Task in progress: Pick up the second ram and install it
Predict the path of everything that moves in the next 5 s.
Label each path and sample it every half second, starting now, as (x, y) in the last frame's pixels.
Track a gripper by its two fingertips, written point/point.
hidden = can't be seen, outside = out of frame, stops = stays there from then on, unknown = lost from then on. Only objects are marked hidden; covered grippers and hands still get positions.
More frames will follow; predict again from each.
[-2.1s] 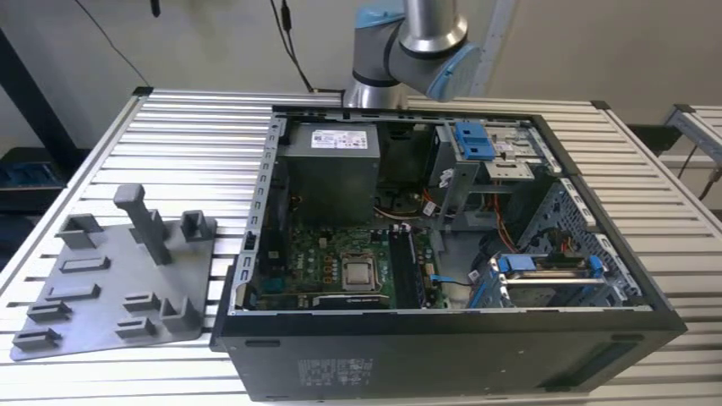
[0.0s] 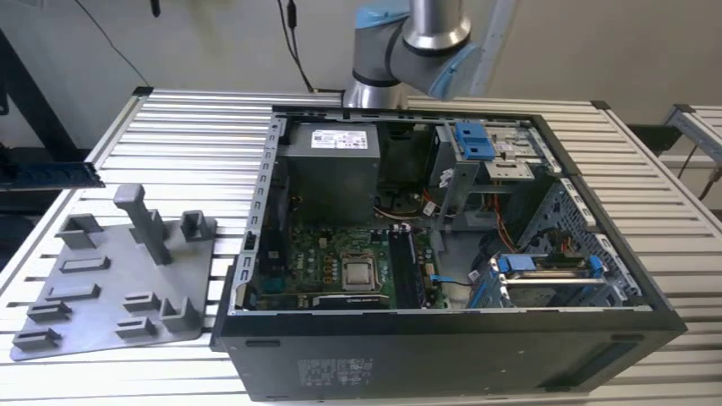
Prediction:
blue RAM stick: (8, 177) (25, 177) (42, 177) (52, 177) (63, 177) (76, 177) (87, 177) (96, 177) (104, 177) (111, 177) (122, 177)
gripper: (4, 179)/(1, 182) (23, 179)/(20, 182) (39, 179)/(36, 182) (49, 179)/(47, 182) (58, 178)/(56, 182) (72, 178)/(70, 182) (83, 178)/(81, 182) (92, 178)/(90, 182) (97, 178)/(96, 182) (105, 178)/(103, 182) (115, 178)/(113, 182)

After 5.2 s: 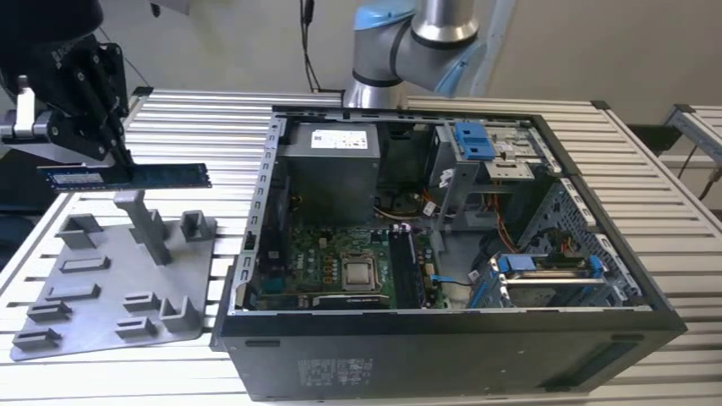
blue RAM stick: (126, 177) (145, 177) (163, 177) (179, 177) (194, 177) (207, 177) (219, 177) (232, 177) (244, 177) (256, 177) (268, 178)
gripper: (120, 178)/(118, 182) (139, 178)/(137, 181) (158, 178)/(157, 181) (174, 178)/(173, 181) (188, 178)/(187, 181) (201, 178)/(200, 181) (213, 178)/(213, 181) (226, 178)/(225, 181) (238, 178)/(238, 181) (250, 178)/(249, 181) (262, 178)/(262, 181)

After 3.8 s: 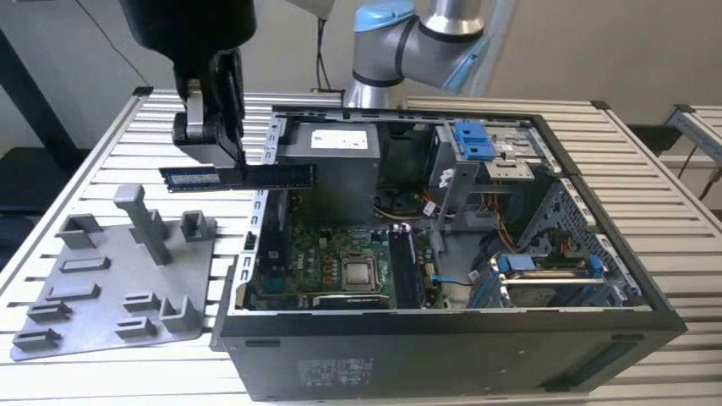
blue RAM stick: (239, 177) (251, 177) (263, 178) (275, 178) (287, 178) (296, 178) (306, 178) (316, 178) (325, 178) (334, 178) (343, 177)
gripper: (233, 178)/(233, 181) (245, 178)/(245, 181) (257, 178)/(257, 181) (269, 178)/(269, 181) (280, 178)/(280, 181) (290, 178)/(290, 181) (300, 178)/(301, 181) (310, 177)/(311, 181) (320, 177)/(320, 181) (329, 177)/(329, 181) (338, 177)/(339, 181)

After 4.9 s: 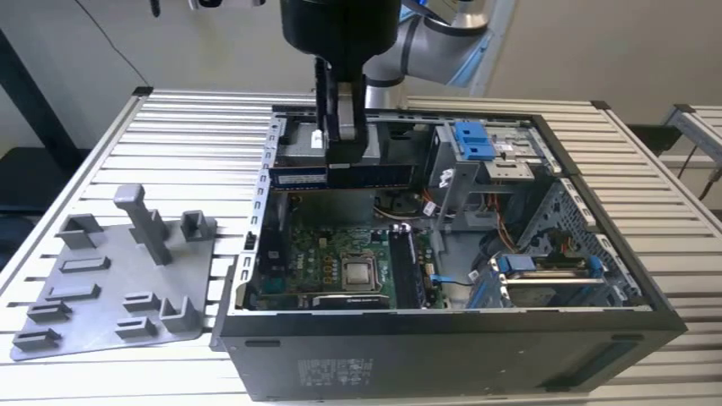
blue RAM stick: (342, 177) (350, 177) (358, 177) (366, 177) (375, 177) (383, 177) (391, 178) (400, 178) (406, 178) (412, 178) (417, 178)
gripper: (337, 177)/(337, 180) (345, 177)/(345, 180) (354, 177)/(354, 180) (363, 177)/(363, 180) (369, 177)/(370, 180) (377, 177)/(378, 180) (387, 177)/(388, 180) (394, 177)/(395, 180) (399, 177)/(400, 180) (405, 177)/(406, 180) (411, 177)/(412, 180)

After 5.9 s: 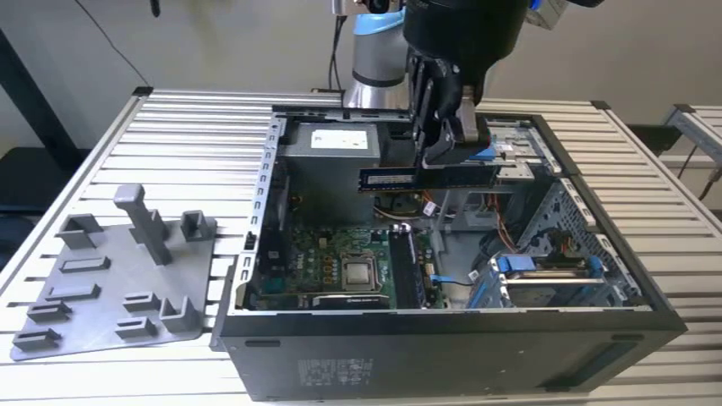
blue RAM stick: (429, 178) (436, 178) (444, 178) (449, 178) (453, 178) (458, 178) (462, 178) (464, 178) stops
gripper: (423, 177)/(424, 180) (430, 177)/(431, 180) (437, 177)/(438, 180) (442, 177)/(443, 180) (447, 177)/(448, 180) (451, 177)/(453, 180) (457, 177)/(458, 180) (458, 177)/(459, 180) stops

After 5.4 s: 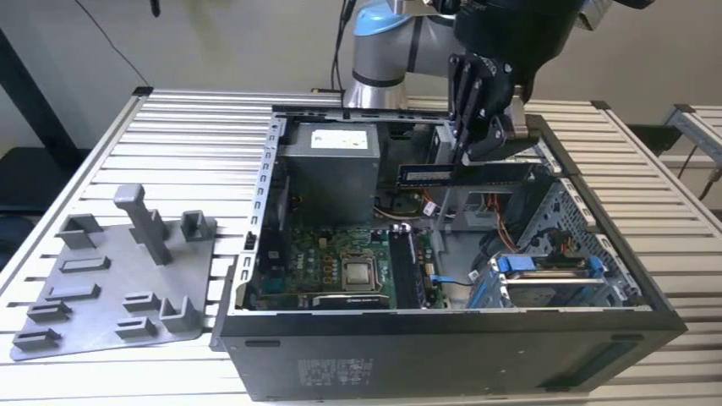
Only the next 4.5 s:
blue RAM stick: (465, 175) (460, 171) (456, 167) (452, 163) (449, 159) (447, 155) (445, 151) (443, 143) (440, 134) (438, 127)
gripper: (459, 173)/(461, 177) (454, 170)/(455, 173) (449, 166)/(450, 169) (446, 161)/(447, 164) (443, 156)/(444, 159) (442, 154)/(443, 156) (441, 151)/(442, 153) (437, 141)/(438, 144) (434, 132)/(435, 135) (432, 125)/(433, 128)

